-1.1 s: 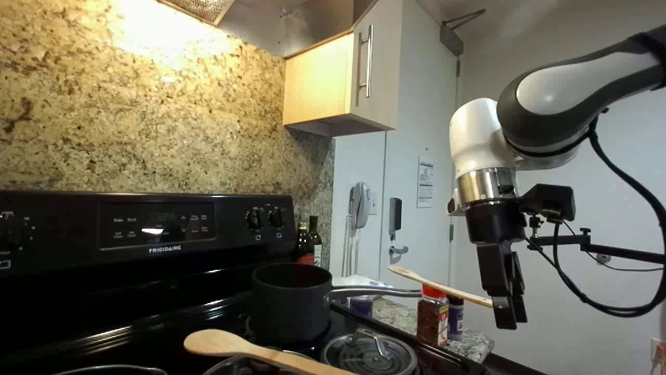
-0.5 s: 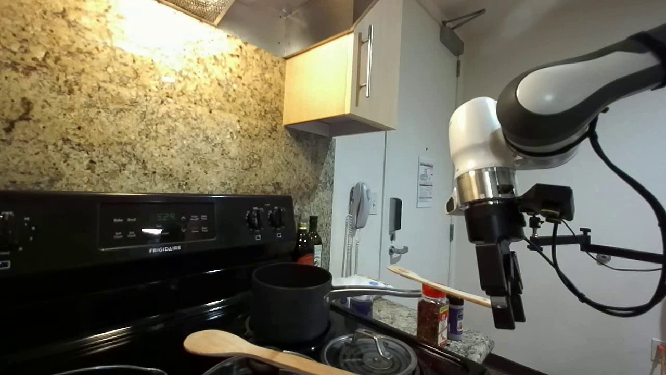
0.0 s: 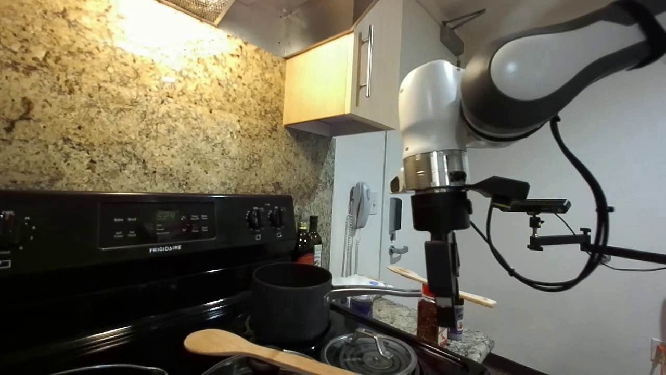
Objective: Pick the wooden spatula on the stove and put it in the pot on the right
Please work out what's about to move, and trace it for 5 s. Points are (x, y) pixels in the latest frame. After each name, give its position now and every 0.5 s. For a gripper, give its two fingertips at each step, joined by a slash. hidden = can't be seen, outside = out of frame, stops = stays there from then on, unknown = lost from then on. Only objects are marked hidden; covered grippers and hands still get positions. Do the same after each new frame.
wooden spatula with rounded head: (275, 356) (275, 356) (275, 356) (275, 356) (276, 350) (283, 328) (306, 275) (323, 258) (330, 266) (332, 271) (333, 273)
gripper: (453, 304)/(447, 326) (390, 318)/(376, 351) (366, 344)/outside (360, 368)/outside outside (350, 364)/outside (358, 300)/(349, 306) (371, 279)/(363, 283) (374, 286)/(365, 290) (384, 283)/(376, 287) (379, 283)/(371, 288)

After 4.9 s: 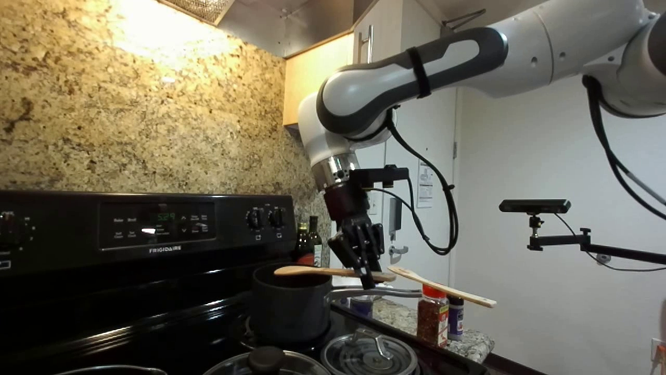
wooden spatula with rounded head: (333, 272) (333, 276) (329, 275) (322, 284) (317, 281) (322, 260) (334, 257) (323, 272) (315, 283) stops
gripper: (379, 283)/(371, 288) (377, 288)/(369, 293) (372, 282)/(363, 288) (365, 293)/(357, 299) (357, 295)/(348, 301) (364, 260)/(355, 265) (379, 257)/(371, 262) (372, 279)/(362, 288) (355, 266)/(330, 282) (323, 226)/(289, 232) (356, 199)/(324, 200)

